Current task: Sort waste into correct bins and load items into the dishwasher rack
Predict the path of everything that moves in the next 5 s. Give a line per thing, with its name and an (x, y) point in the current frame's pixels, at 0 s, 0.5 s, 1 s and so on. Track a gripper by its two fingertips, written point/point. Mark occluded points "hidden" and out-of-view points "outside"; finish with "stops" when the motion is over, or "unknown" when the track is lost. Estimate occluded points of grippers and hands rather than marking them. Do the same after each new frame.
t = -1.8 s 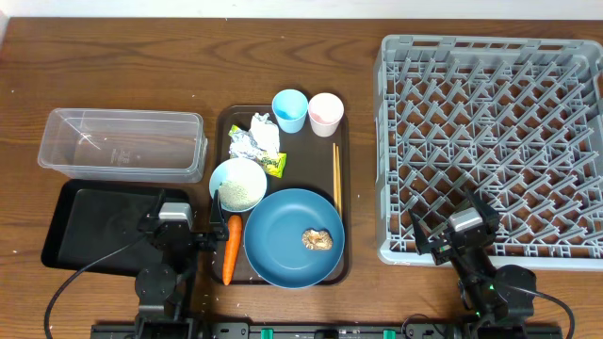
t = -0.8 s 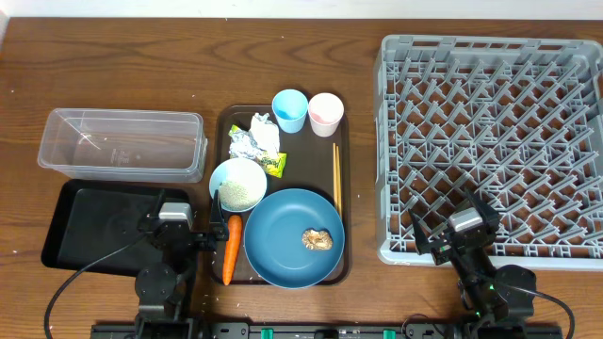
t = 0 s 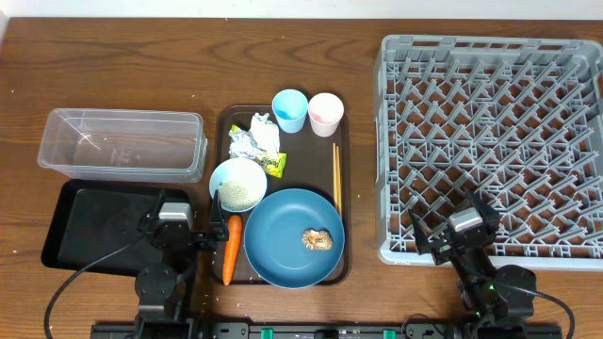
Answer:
light blue cup: (290, 110) (290, 110) (290, 110) (290, 110) (290, 110) (290, 110) (290, 110) (290, 110) (286, 113) (287, 101) (315, 92)
robot's left gripper: (170, 192)/(219, 193) (170, 192)/(219, 193) (170, 191)/(220, 193) (172, 171)/(225, 181) (201, 98)/(249, 103) (229, 101)/(271, 96) (241, 89)/(284, 87) (260, 109)/(280, 108) (270, 111)/(272, 111) (271, 97)/(272, 97) (309, 86)/(310, 86)
robot's right gripper: (412, 210)/(461, 189) (412, 210)/(461, 189) (409, 208)/(458, 185) (425, 170)/(476, 153) (411, 104)/(457, 98) (424, 117)/(471, 119) (428, 123)/(476, 129) (428, 126)/(476, 131) (428, 127)/(476, 133) (428, 126)/(476, 131) (398, 119)/(426, 110)

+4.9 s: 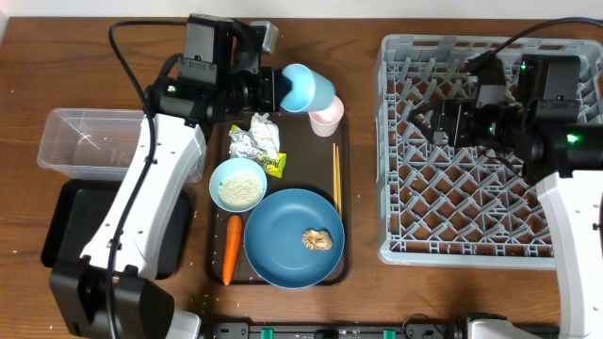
light blue cup: (307, 89) (348, 100) (346, 104) (361, 100) (458, 112) (569, 151) (571, 170) (573, 188) stops
robot's left gripper: (295, 87)/(296, 87) (339, 88)/(339, 89) (341, 95)/(341, 95) (341, 89)/(340, 99) (309, 63)/(314, 74) (294, 77)/(307, 76) (288, 99)/(308, 97) (283, 104)/(307, 103) (289, 107)/(317, 112) (299, 97)/(324, 103) (306, 116)/(318, 118)
robot's right gripper: (409, 115)/(442, 112) (388, 124)/(395, 94) (362, 136)/(364, 99) (352, 130)/(354, 107) (462, 108)/(480, 105) (596, 171)/outside (582, 183)/(595, 206) (569, 172)/(586, 210) (590, 153)/outside (508, 118)/(532, 141) (482, 117)/(508, 135)

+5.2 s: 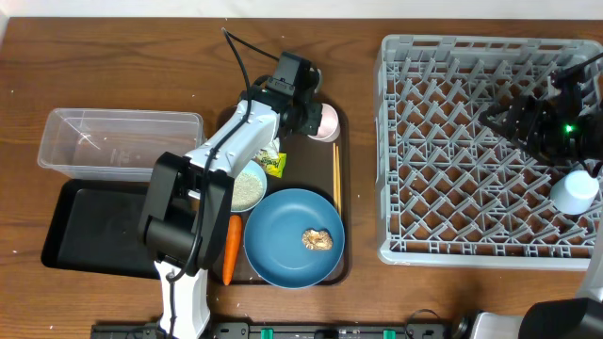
pink cup: (322, 122) (331, 89) (351, 109) (345, 113) (461, 110) (546, 158) (530, 192) (519, 207) (514, 210) stops
robot's left gripper: (310, 121)/(311, 121) (318, 84)/(319, 85) (343, 104)/(343, 104) (344, 100)/(344, 106) (312, 72)/(324, 77) (292, 87)/(309, 84) (291, 109)/(313, 106) (289, 109)/(312, 107) (242, 140)/(272, 139) (231, 143)/(259, 143) (250, 128)/(277, 130)
robot's right gripper: (482, 117)/(508, 135) (447, 112)/(465, 109) (367, 131)/(367, 101) (352, 133)/(354, 111) (435, 122)/(458, 109) (540, 160)/(564, 178) (525, 184)/(548, 202) (521, 180)/(554, 205) (501, 106)/(537, 119) (440, 108)/(473, 109) (430, 111)/(461, 111)

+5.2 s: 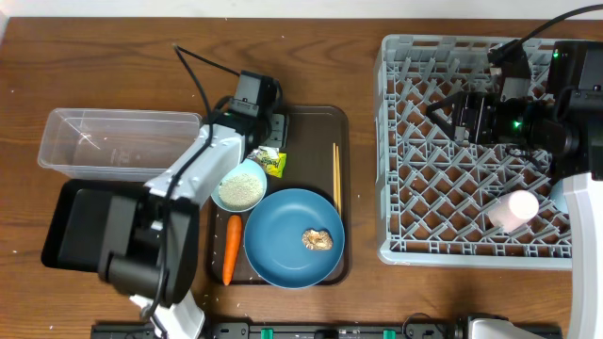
crumpled white napkin: (265, 135) hidden hidden hidden (170, 140) (169, 139) (169, 139) hidden hidden (169, 139) (169, 139)
yellow-green foil wrapper: (255, 152) (253, 151) (253, 150) (253, 150) (257, 152) (257, 153) (233, 150) (196, 141) (174, 133) (166, 130) (166, 130)
robot's left gripper: (257, 127)/(284, 130) (272, 136)/(272, 136) (222, 116)/(223, 116) (162, 118)/(189, 107) (234, 122)/(261, 120) (239, 134)/(262, 133) (234, 116)/(235, 116) (140, 109)/(142, 109) (163, 131)/(187, 123) (260, 178)/(282, 181) (265, 183)/(276, 184)

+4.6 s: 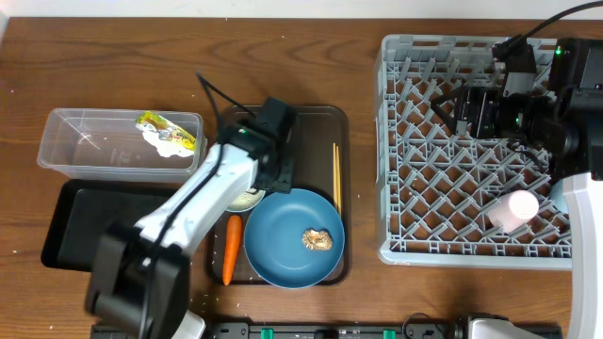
light blue bowl: (237, 185) (239, 182) (241, 180) (241, 180) (240, 180) (236, 176) (228, 169) (173, 182) (111, 202) (105, 215) (106, 220)
white rice: (240, 190) (242, 188) (243, 186) (243, 186) (242, 186) (238, 182) (229, 175) (175, 187) (112, 210) (117, 239) (128, 253)
robot's left gripper: (264, 180)/(285, 183) (269, 184)/(271, 184) (259, 154)/(260, 154) (239, 148)/(247, 147) (265, 180)/(274, 180) (263, 180)/(264, 180) (260, 154)/(261, 154) (183, 155)/(184, 155) (116, 179)/(116, 178) (97, 205)/(97, 205) (106, 213)/(106, 213)

